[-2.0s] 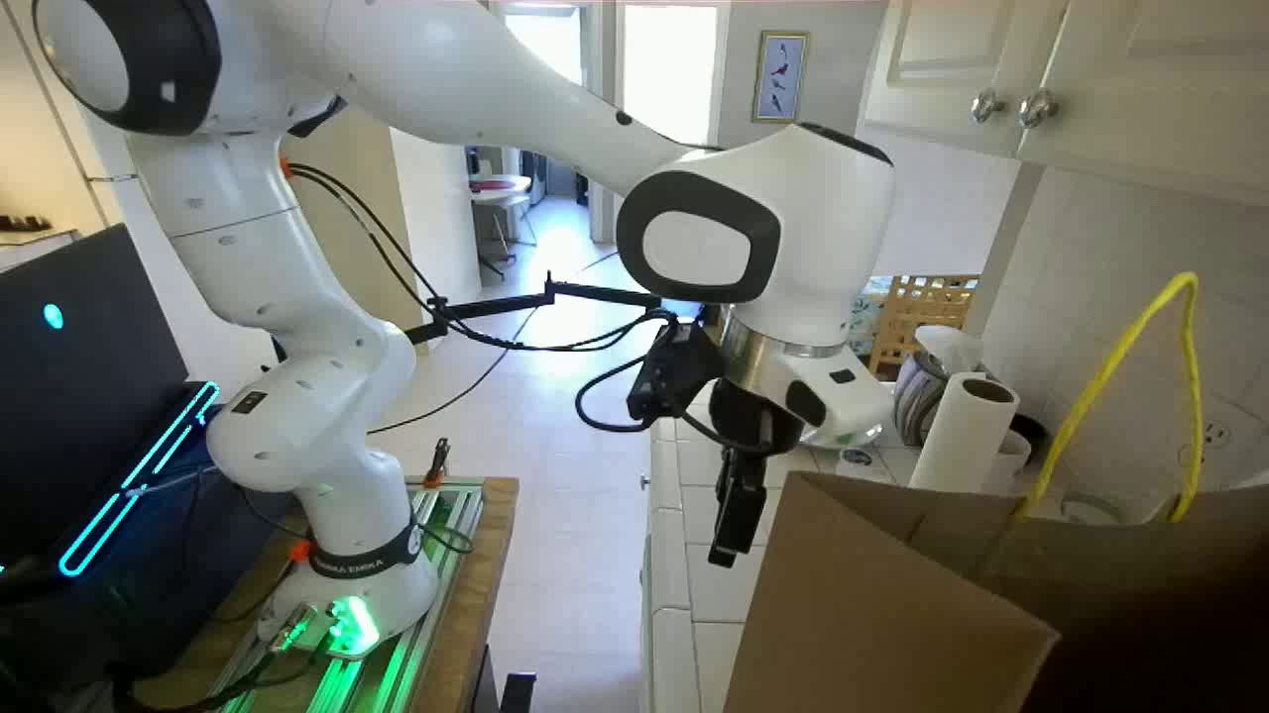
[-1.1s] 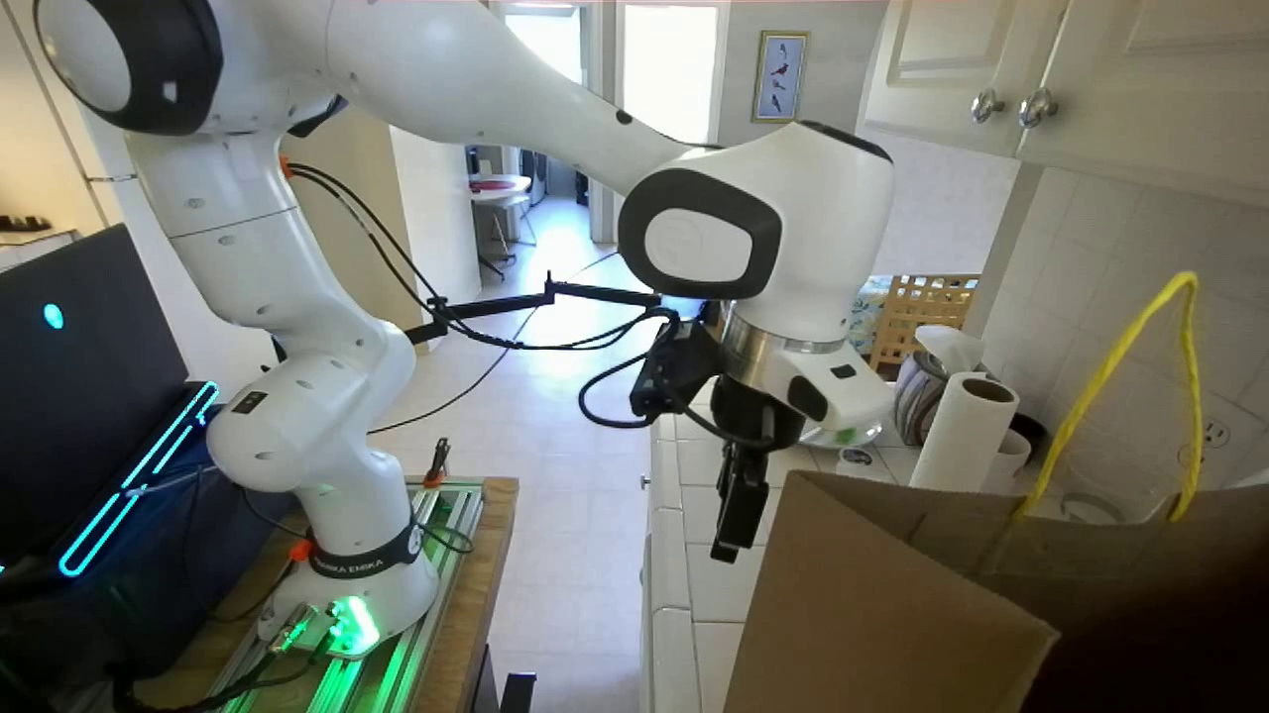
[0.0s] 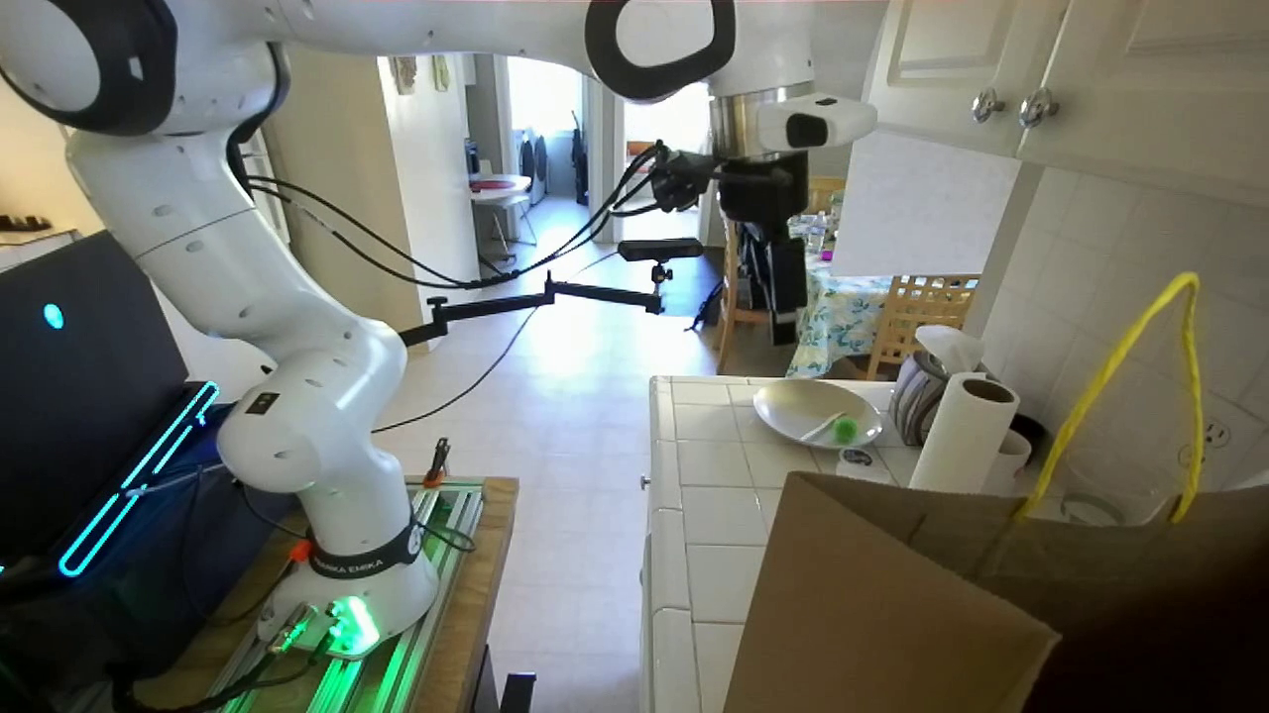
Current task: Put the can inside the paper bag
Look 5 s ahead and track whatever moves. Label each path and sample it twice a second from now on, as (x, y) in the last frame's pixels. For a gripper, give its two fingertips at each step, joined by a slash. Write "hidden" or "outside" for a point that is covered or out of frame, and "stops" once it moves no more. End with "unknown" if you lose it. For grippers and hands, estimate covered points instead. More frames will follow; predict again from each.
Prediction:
gripper: (783, 345)/(763, 313) (796, 328)/(770, 301) (797, 325)/(767, 300) (797, 324)/(760, 303) (782, 299)/(733, 299) (784, 294)/(730, 299) (801, 310)/(742, 325) (826, 372)/(765, 387) (842, 428)/(782, 441) (844, 457)/(787, 466) (843, 462)/(786, 470)

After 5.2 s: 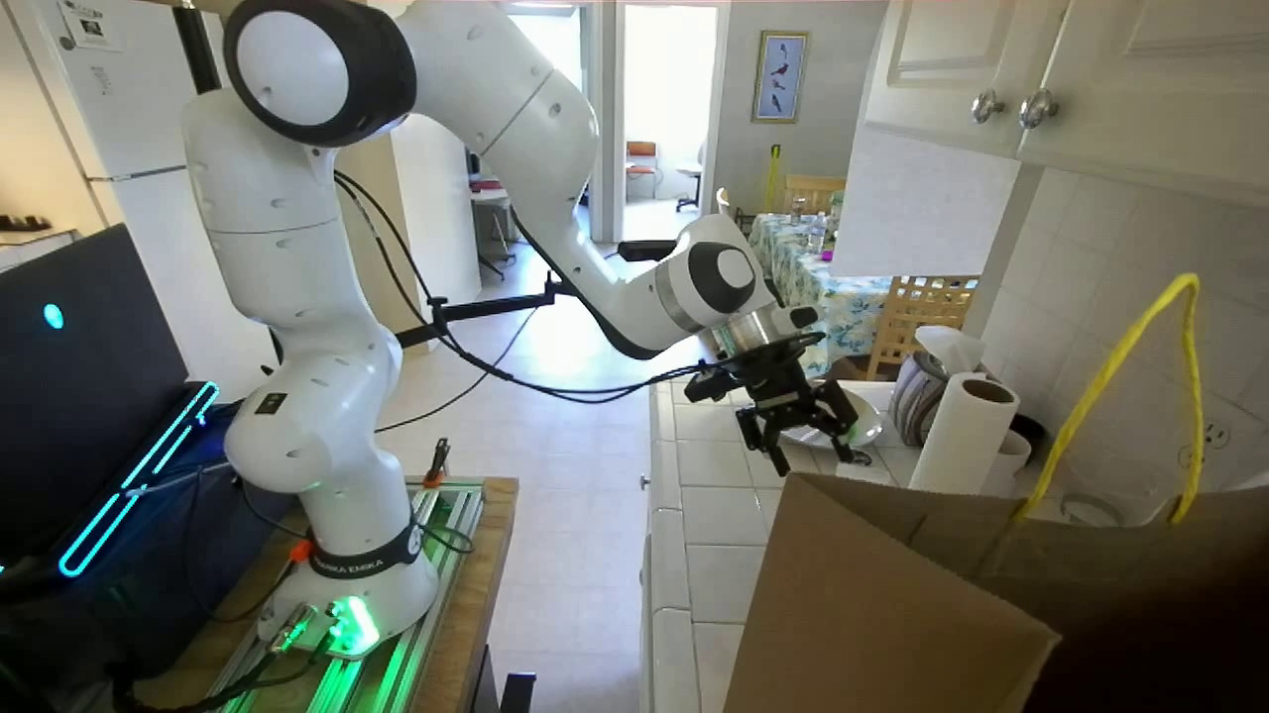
orange Monster can: hidden hidden hidden hidden hidden hidden (814, 463) (780, 404) (727, 287) (716, 193) (763, 157)
gripper: (846, 460)/(788, 471) (846, 467)/(788, 482) (847, 476)/(799, 493) (845, 483)/(806, 499) (840, 494)/(823, 501) (838, 488)/(836, 488) (803, 455)/(801, 455) (781, 388)/(780, 388) (711, 252)/(710, 254) (688, 170)/(687, 172) (704, 154)/(703, 157)

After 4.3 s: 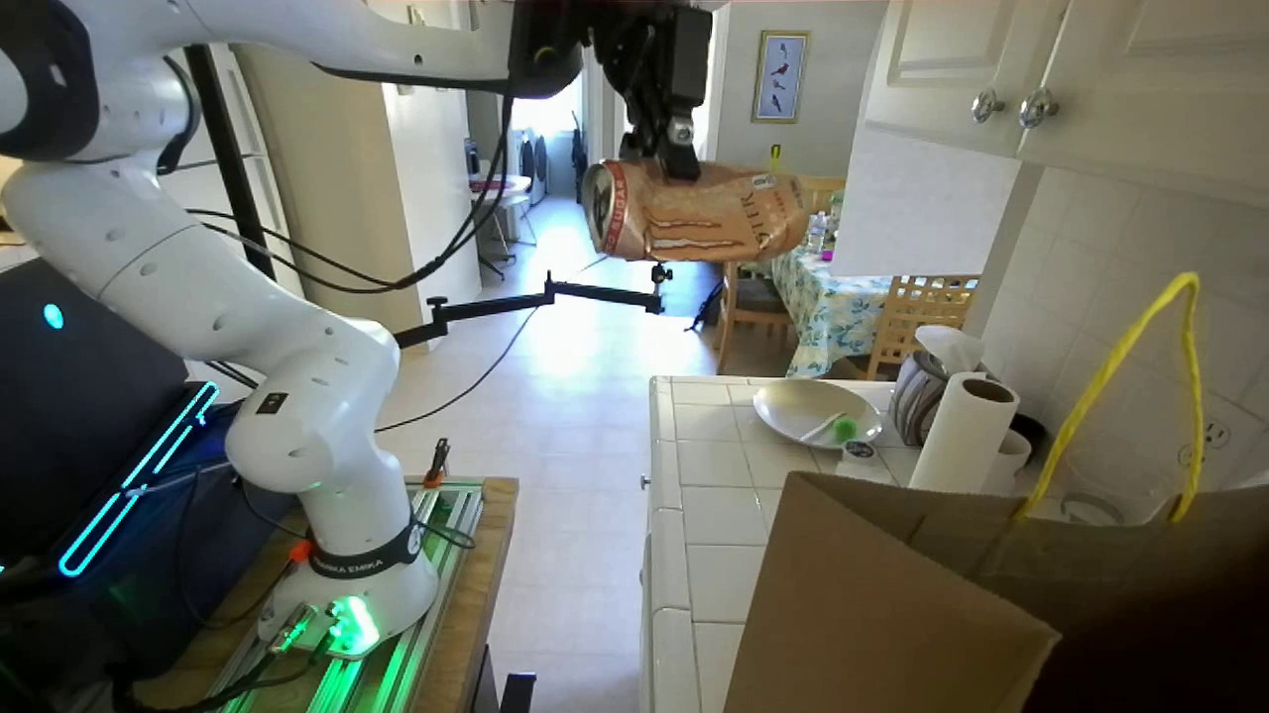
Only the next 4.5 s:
orange Monster can: (694, 210) (741, 174) (788, 137) (973, 134) (1160, 273) (1216, 448) (1254, 547) (1267, 574) hidden hidden
gripper: (688, 174)/(687, 176) (691, 173)/(689, 175) (729, 96)/(728, 100) (902, 46)/(900, 52) (1160, 130)/(1154, 137) (1236, 327)/(1230, 330) outside outside outside outside/(1205, 303)

